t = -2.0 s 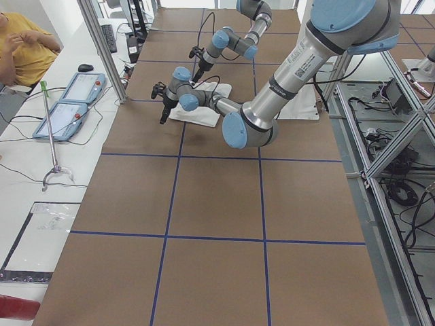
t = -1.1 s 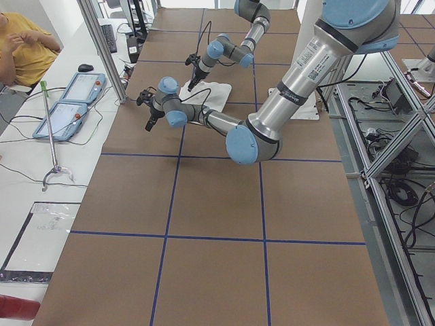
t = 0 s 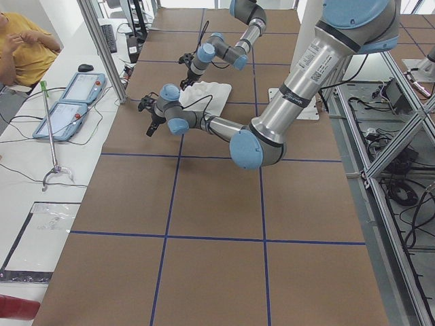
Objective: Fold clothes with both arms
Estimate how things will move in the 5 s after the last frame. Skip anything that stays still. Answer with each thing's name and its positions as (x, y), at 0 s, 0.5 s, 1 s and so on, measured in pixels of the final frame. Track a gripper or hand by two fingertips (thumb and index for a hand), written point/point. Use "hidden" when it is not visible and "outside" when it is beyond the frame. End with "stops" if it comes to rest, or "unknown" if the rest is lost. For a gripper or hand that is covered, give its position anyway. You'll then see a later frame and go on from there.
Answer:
robot's left gripper: (150, 135)/(158, 123) (150, 135)/(158, 123) (150, 135)/(158, 123) (150, 135)/(158, 123) (150, 135)/(158, 123) (151, 134)/(158, 122) (151, 135)/(159, 123) (151, 134)/(159, 122) (151, 134)/(159, 122) (152, 133)/(160, 121) (158, 133)/(167, 120)
robot's right gripper: (183, 90)/(190, 86) (184, 91)/(193, 85) (185, 90)/(194, 85) (187, 86)/(187, 86) (184, 81)/(184, 81) (180, 81)/(182, 79) (180, 89)/(188, 81) (190, 96)/(198, 87) (181, 88)/(189, 78) (172, 80)/(179, 70) (172, 75)/(177, 66)

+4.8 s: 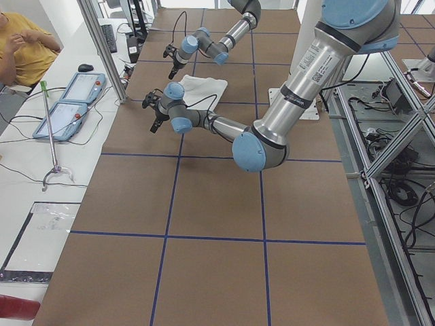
human hand on the right: (23, 32)/(18, 35) (27, 31)/(24, 35) (30, 30)/(27, 36) (29, 30)/(26, 36) (30, 31)/(27, 36) (31, 32)/(28, 36) (30, 33)/(25, 39) (28, 34)/(23, 38) (27, 34)/(22, 38) stops
robot's left gripper: (154, 132)/(162, 120) (164, 132)/(172, 120) (167, 146)/(179, 134) (173, 187)/(188, 172) (198, 218)/(208, 197) (213, 233)/(219, 209) (220, 237)/(224, 213) (219, 237)/(223, 213) (219, 240)/(222, 215) stops
robot's right gripper: (170, 79)/(176, 69) (177, 62)/(180, 53) (191, 28)/(190, 20) (206, 9)/(203, 2) (224, 4)/outside (229, 4)/outside stops

